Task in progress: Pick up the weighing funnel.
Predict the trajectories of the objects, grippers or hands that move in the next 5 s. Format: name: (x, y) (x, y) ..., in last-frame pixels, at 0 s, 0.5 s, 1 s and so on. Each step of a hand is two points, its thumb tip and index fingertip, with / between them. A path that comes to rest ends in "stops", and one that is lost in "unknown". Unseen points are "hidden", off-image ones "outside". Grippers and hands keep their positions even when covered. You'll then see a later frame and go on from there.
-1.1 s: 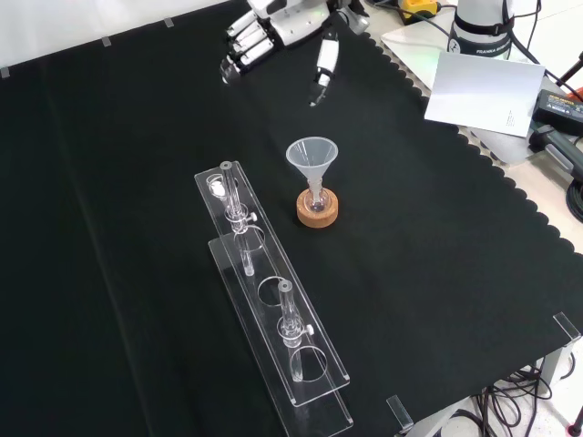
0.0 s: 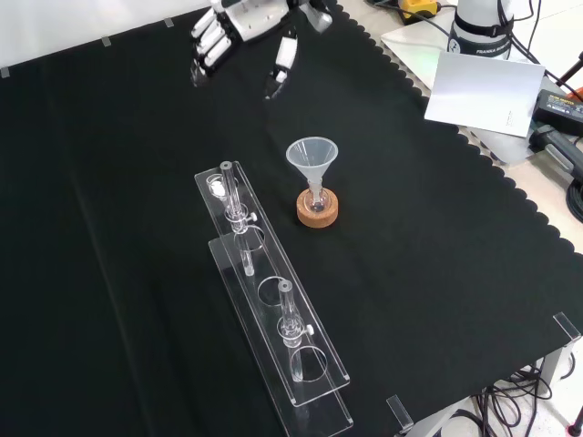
white five-fingered robot hand: (267, 98)/(196, 86) (241, 132)/(174, 126) (246, 157)/(185, 158) (255, 177)/(201, 181) (251, 183)/(200, 189) (244, 186)/(194, 193) (240, 187)/(191, 195) (241, 188)/(194, 196) (240, 187)/(204, 194) stops

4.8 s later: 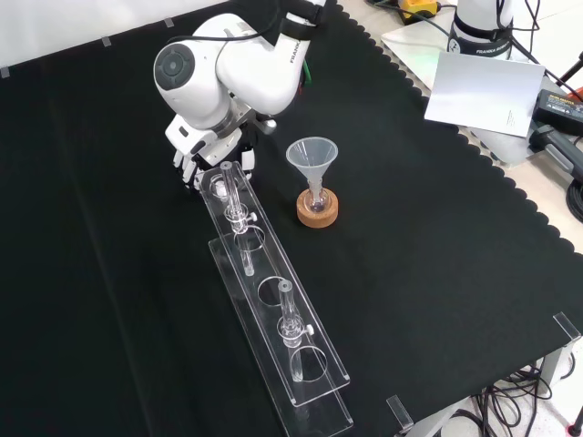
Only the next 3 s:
small glass weighing funnel with white powder: (221, 192) (219, 193) (218, 194) (218, 189) (216, 168) (215, 141) (225, 101)
white five-fingered robot hand: (240, 188)/(208, 197) (237, 191)/(206, 198) (237, 192)/(207, 200) (235, 183)/(205, 188) (233, 161)/(202, 164) (232, 137)/(201, 137) (245, 98)/(210, 98)

